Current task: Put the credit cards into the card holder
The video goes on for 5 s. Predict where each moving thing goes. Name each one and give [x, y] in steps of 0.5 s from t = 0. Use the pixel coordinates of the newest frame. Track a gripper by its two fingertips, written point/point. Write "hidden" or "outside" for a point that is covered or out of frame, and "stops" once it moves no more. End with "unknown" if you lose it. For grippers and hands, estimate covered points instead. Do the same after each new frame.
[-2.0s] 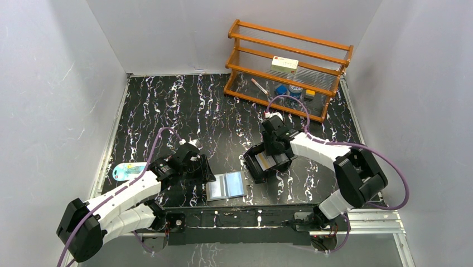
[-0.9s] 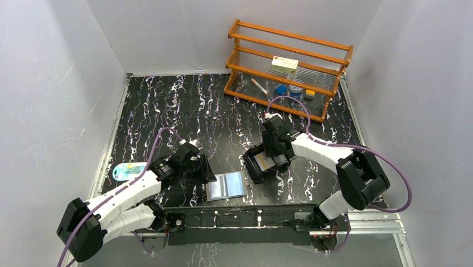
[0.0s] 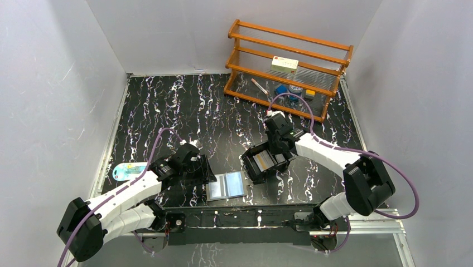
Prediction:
grey credit card with black stripe: [277, 156] [274, 153] [269, 151] [245, 171] [230, 181] [228, 183] [228, 184] [227, 184] [226, 184] [227, 183] [230, 185]
robot's left gripper: [208, 181]/[215, 179] [205, 184]/[213, 182] [204, 184]/[212, 182] [205, 186]/[211, 184] stops
robot's right gripper: [274, 151]/[274, 151] [281, 144]/[281, 144] [270, 142]/[270, 142] [247, 165]/[247, 165] [232, 174]/[232, 174] [232, 174]/[232, 174] [233, 176]/[233, 176] [233, 176]/[233, 176] [232, 175]/[232, 175] [232, 179]/[234, 180] [231, 180]/[237, 181]

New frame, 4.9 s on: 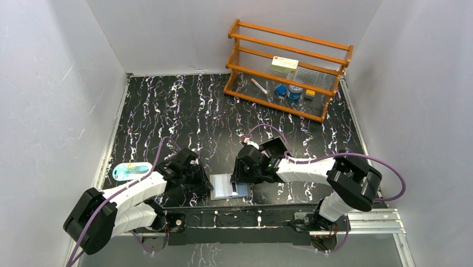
robot's right gripper: [231, 180]/[236, 180] [229, 183]/[236, 183] [222, 182]/[228, 182] [227, 182]/[236, 182] [226, 183]/[237, 183] [219, 183]/[228, 183] stops

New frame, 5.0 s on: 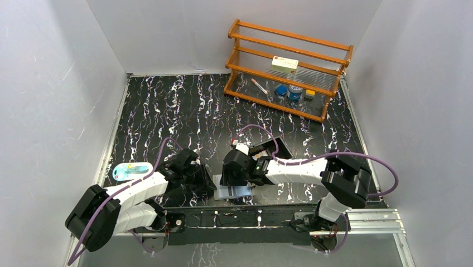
robot's left gripper: [213, 189]/[216, 188] [213, 189]/[216, 188] [213, 189]/[216, 188] [210, 189]/[215, 186] [211, 187]/[219, 183] [214, 186]/[222, 182] [214, 186]/[222, 182] [217, 188]/[225, 182] [225, 180]/[230, 175] [226, 183]/[230, 180] [226, 183]/[231, 181]
robot's right gripper: [221, 182]/[231, 183] [223, 183]/[233, 183] [225, 185]/[231, 185] [227, 182]/[235, 181] [243, 179]/[249, 178] [247, 182]/[253, 180] [251, 183]/[252, 182] [251, 182]/[251, 182] [246, 183]/[246, 183] [243, 183]/[243, 183] [242, 182]/[242, 182]

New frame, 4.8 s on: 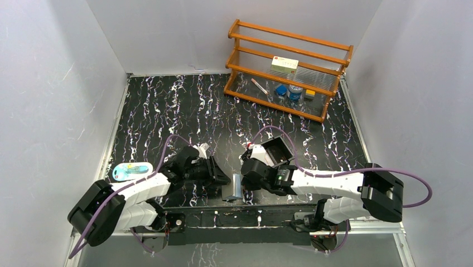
robot's right gripper: [242, 182]/[242, 182] [242, 182]/[242, 182] [236, 182]/[236, 182] [232, 181]/[236, 181] [239, 181]/[242, 180] [244, 184]/[246, 184] [237, 184]/[239, 184] [237, 185]/[239, 185] [239, 186]/[240, 186] [236, 186]/[238, 186] [234, 185]/[236, 185]

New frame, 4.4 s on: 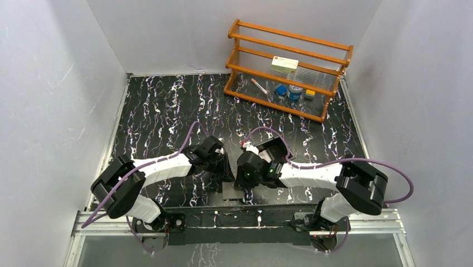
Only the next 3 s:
robot's left gripper: [230, 180]/[234, 179] [231, 180]/[234, 179] [230, 181]/[234, 180] [229, 182]/[232, 181] [219, 171]/[225, 169] [196, 132]/[218, 130] [184, 147]/[205, 145]
robot's right gripper: [235, 185]/[236, 185] [235, 185]/[236, 185] [234, 185]/[235, 185] [235, 186]/[235, 186] [239, 177]/[241, 177] [250, 151]/[272, 150] [277, 145]/[297, 146]

